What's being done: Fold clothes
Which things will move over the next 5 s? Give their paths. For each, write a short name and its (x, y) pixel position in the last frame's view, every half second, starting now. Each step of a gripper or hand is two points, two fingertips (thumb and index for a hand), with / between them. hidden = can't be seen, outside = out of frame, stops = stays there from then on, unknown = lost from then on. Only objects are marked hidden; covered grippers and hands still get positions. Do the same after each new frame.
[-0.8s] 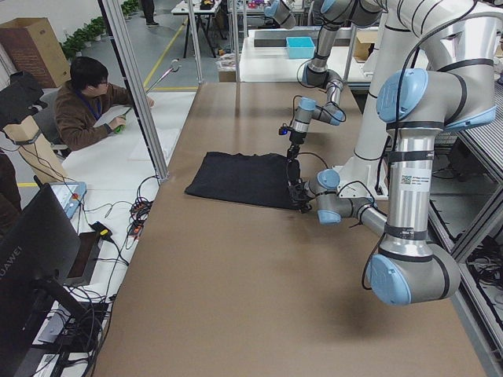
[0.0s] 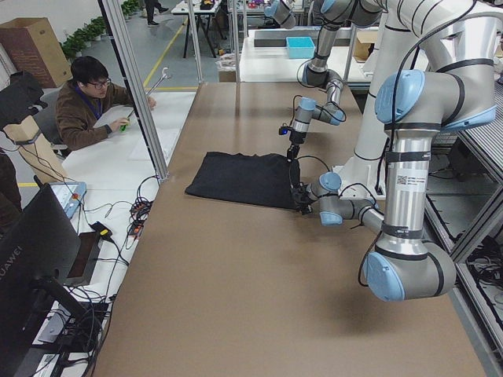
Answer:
black garment: (246, 180) (246, 179) (247, 178) (251, 177) (254, 175) (258, 174) (255, 173) stops
reacher stick with green handle: (145, 97) (143, 102) (141, 105) stops
left gripper: (288, 163)/(290, 161) (289, 161)/(290, 160) (289, 160)/(291, 159) (287, 156)/(288, 155) (284, 152)/(286, 151) (282, 148)/(284, 148) (269, 150)/(271, 150) (257, 152)/(258, 152) (252, 152)/(254, 151) (250, 152)/(252, 150) (247, 154)/(249, 152)
right gripper: (303, 214)/(302, 210) (305, 210)/(303, 207) (305, 205)/(304, 203) (299, 194)/(297, 192) (292, 183)/(291, 182) (286, 173)/(284, 171) (271, 177)/(270, 176) (257, 182)/(255, 181) (244, 187)/(243, 185) (233, 192)/(232, 190) (225, 198)/(223, 195)
hand on the left: (127, 119)/(129, 122) (127, 123)/(129, 126) (128, 127)/(129, 130) (130, 128)/(132, 132) (131, 130)/(135, 134) (133, 131)/(138, 137) (132, 129)/(138, 134) stops

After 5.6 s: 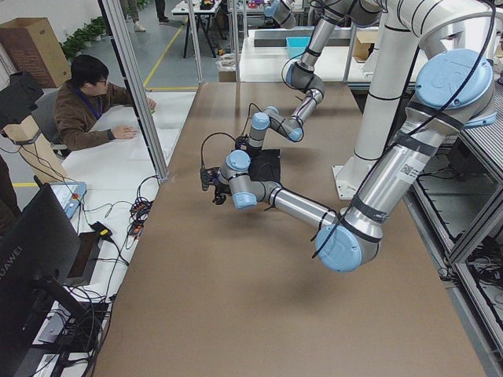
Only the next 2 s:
left gripper: (243, 157)/(246, 155) (233, 155)/(236, 152) (227, 136)/(230, 134) (220, 118)/(223, 116) (215, 104)/(218, 102)
right gripper: (216, 205)/(214, 201) (216, 208)/(214, 204) (198, 220)/(195, 217) (181, 233)/(177, 230) (167, 243)/(163, 240)

